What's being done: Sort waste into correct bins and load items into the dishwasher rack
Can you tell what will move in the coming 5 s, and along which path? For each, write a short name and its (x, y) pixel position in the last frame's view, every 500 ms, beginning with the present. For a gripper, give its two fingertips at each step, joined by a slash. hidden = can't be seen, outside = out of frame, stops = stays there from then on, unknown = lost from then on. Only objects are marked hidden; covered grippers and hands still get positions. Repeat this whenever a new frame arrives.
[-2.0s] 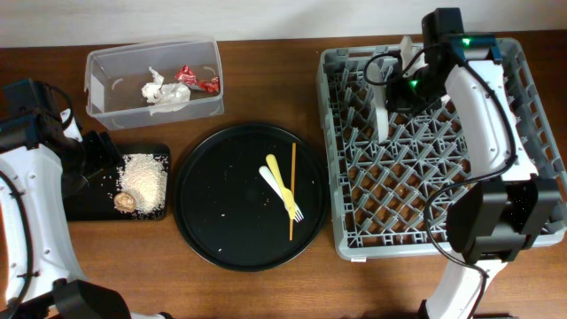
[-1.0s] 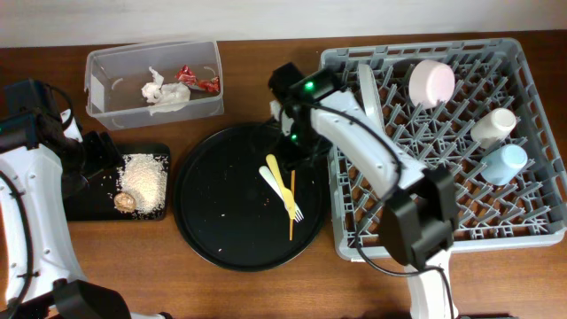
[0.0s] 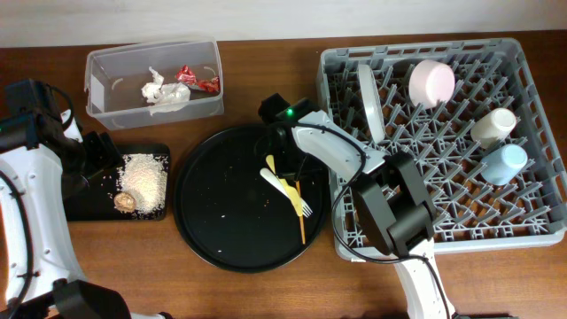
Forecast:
wooden chopstick: (299, 196) (345, 181) (402, 181) (423, 183) stops
white plastic fork: (286, 192) (283, 196) (282, 198) (282, 198) (281, 197) (279, 199) (278, 199) (276, 199) hidden (413, 149) (423, 146)
robot's right gripper: (297, 176)/(298, 176) (295, 168)/(296, 168) (428, 136)/(428, 135) (407, 161)/(428, 157) (282, 210)/(296, 197) (285, 220)/(303, 211) (276, 220)/(295, 210) (283, 221)/(290, 217) (389, 154)/(399, 152) (409, 167)/(417, 165) (416, 163)/(432, 161)

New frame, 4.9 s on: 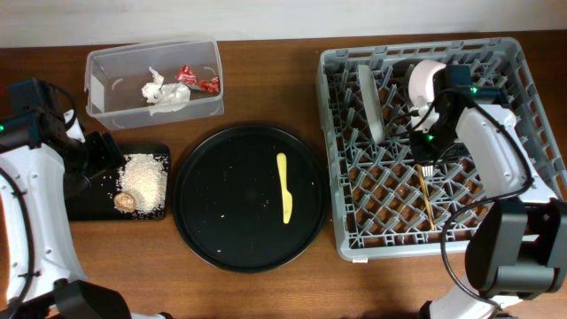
yellow plastic knife: (284, 188) (284, 188) (284, 188) (284, 188) (284, 186) (288, 187) (371, 160) (404, 163) (411, 177) (416, 189) (416, 189)
robot's left gripper: (88, 184)/(122, 163) (88, 184)/(122, 163) (88, 184)/(122, 163) (88, 184)/(122, 163) (88, 184)/(122, 163) (88, 184)/(122, 163) (88, 184)/(122, 163) (88, 184)/(122, 164) (135, 155)/(175, 145) (138, 214)/(189, 213) (133, 220)/(186, 220)
robot's right gripper: (421, 162)/(430, 161) (353, 143)/(379, 137) (266, 158)/(296, 150) (271, 142)/(305, 135) (273, 165)/(293, 161) (278, 164)/(284, 162) (315, 127)/(321, 126) (412, 152)/(418, 151) (393, 109)/(437, 105) (416, 193)/(465, 191) (414, 207)/(469, 196)

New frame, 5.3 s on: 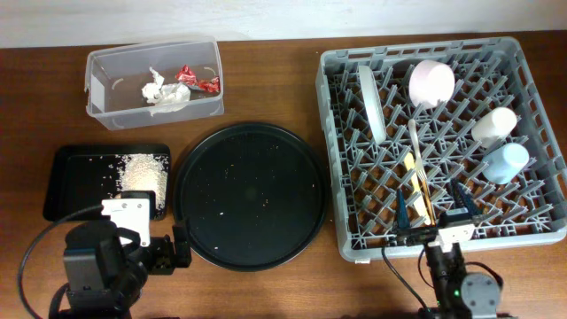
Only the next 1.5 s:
robot's left gripper: (134, 221)/(187, 220) (134, 221)/(187, 221) (139, 201)/(189, 200) (137, 205)/(186, 201)
robot's right gripper: (399, 189)/(450, 180) (395, 197)/(442, 190) stops

